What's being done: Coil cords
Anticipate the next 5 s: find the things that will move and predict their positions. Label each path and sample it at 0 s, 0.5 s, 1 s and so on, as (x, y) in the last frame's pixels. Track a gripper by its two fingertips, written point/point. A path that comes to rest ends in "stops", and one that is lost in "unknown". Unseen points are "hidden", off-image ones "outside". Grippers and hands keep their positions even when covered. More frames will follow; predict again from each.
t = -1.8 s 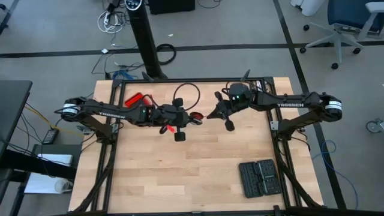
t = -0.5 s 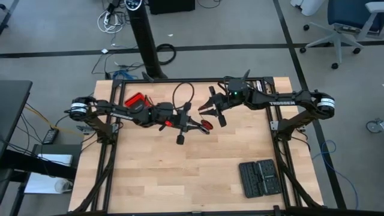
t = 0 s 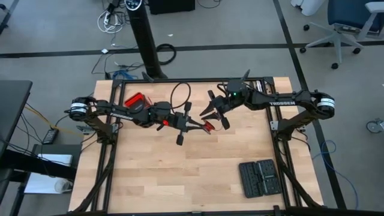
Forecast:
robot's right gripper: (202, 119)/(200, 116) (202, 116)/(201, 113) (201, 111)/(201, 109) (197, 101)/(197, 99) (194, 97)/(194, 94) (188, 91)/(189, 89) (207, 104)/(207, 102) (211, 123)/(210, 120) (209, 127)/(208, 125) (210, 127)/(210, 125) (208, 128)/(207, 126)

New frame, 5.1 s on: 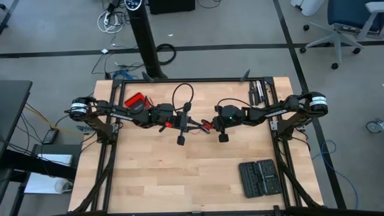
red wire spool: (206, 127) (206, 127) (200, 124) (199, 125) (204, 128) (207, 118) (204, 118) (201, 122) (200, 131) (203, 132) (206, 127)
robot's left gripper: (203, 127)/(203, 127) (203, 127)/(203, 127) (199, 124)/(199, 124) (196, 123)/(196, 123) (199, 130)/(199, 131) (203, 119)/(203, 120) (201, 114)/(201, 115) (199, 122)/(199, 123) (198, 131)/(197, 132) (200, 131)/(199, 132) (202, 127)/(201, 128)
robot's right gripper: (207, 128)/(207, 126) (207, 128)/(207, 128) (210, 128)/(210, 128) (212, 123)/(212, 123) (207, 125)/(207, 125) (211, 132)/(211, 132) (216, 132)/(216, 132) (215, 126)/(215, 126) (212, 124)/(212, 124) (201, 124)/(201, 124) (200, 125)/(199, 125)

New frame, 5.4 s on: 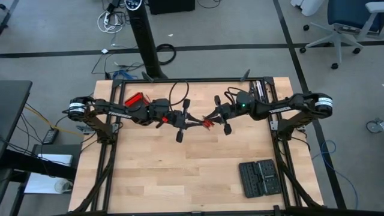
red wire spool: (208, 123) (208, 120) (208, 118) (207, 114) (203, 113) (198, 114) (200, 115) (203, 107) (205, 103) stops
robot's left gripper: (203, 124)/(203, 124) (203, 119)/(203, 119) (203, 118)/(203, 119) (203, 116)/(203, 116) (200, 114)/(200, 114) (195, 115)/(195, 115) (198, 117)/(198, 117) (201, 108)/(201, 109) (202, 105)/(202, 105) stops
robot's right gripper: (204, 121)/(204, 120) (203, 123)/(203, 121) (205, 122)/(204, 121) (204, 120)/(204, 120) (207, 119)/(207, 119) (207, 116)/(207, 116) (209, 118)/(209, 117) (207, 118)/(207, 117) (206, 113)/(206, 112) (204, 110)/(204, 109) (201, 112)/(201, 111)

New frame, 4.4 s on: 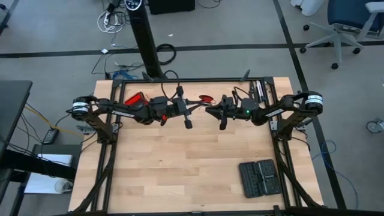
red wire spool: (206, 100) (206, 101) (206, 101) (206, 101) (206, 101) (206, 101) (206, 101) (204, 102) (201, 104) (198, 106) (199, 115)
robot's left gripper: (203, 102)/(203, 103) (203, 103)/(203, 103) (203, 103)/(203, 103) (203, 103)/(203, 104) (203, 103)/(203, 104) (203, 103)/(203, 104) (203, 103)/(203, 104) (203, 104)/(203, 104) (199, 103)/(199, 103) (194, 101)/(194, 102) (196, 114)/(196, 115)
robot's right gripper: (205, 110)/(205, 109) (201, 111)/(201, 109) (201, 112)/(201, 110) (200, 112)/(199, 110) (200, 111)/(199, 109) (199, 109)/(199, 108) (198, 109)/(198, 107) (200, 108)/(200, 108) (205, 111)/(205, 111) (211, 110)/(211, 110) (209, 116)/(209, 116)

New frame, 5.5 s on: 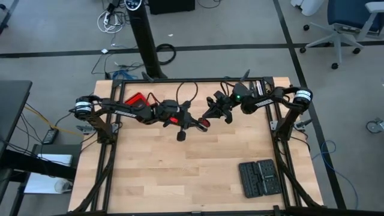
red wire spool: (203, 124) (206, 128) (208, 130) (209, 128) (210, 125) (210, 123) (209, 123) (205, 127) (199, 132) (196, 130) (193, 128)
robot's left gripper: (200, 124)/(200, 125) (204, 130)/(204, 130) (205, 130)/(205, 130) (206, 128)/(205, 129) (207, 125)/(206, 126) (207, 121)/(207, 121) (207, 123)/(207, 124) (203, 128)/(203, 128) (197, 132)/(197, 132) (191, 127)/(191, 128) (192, 129)/(192, 130)
robot's right gripper: (204, 117)/(204, 117) (202, 121)/(202, 121) (203, 120)/(201, 119) (202, 120)/(201, 119) (205, 126)/(204, 125) (212, 134)/(210, 133) (215, 125)/(214, 125) (214, 121)/(213, 120) (213, 116)/(212, 115) stops

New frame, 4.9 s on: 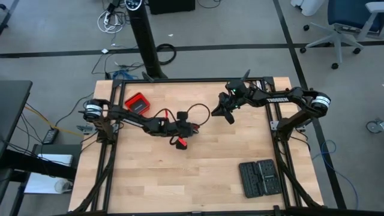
robot's left gripper: (192, 129)/(192, 130) (192, 130)/(192, 130) (192, 128)/(191, 131) (192, 126)/(191, 131) (191, 126)/(191, 131) (191, 124)/(191, 129) (189, 126)/(190, 131) (186, 138)/(186, 142) (167, 139)/(166, 143) (164, 141)/(163, 145) (160, 147)/(159, 150)
robot's right gripper: (212, 115)/(211, 114) (212, 115)/(211, 114) (212, 116)/(212, 114) (212, 116)/(212, 114) (212, 116)/(212, 115) (212, 115)/(212, 114) (213, 118)/(213, 118) (220, 118)/(220, 118) (243, 130)/(242, 129) (247, 140)/(246, 139) (245, 138)/(244, 137)

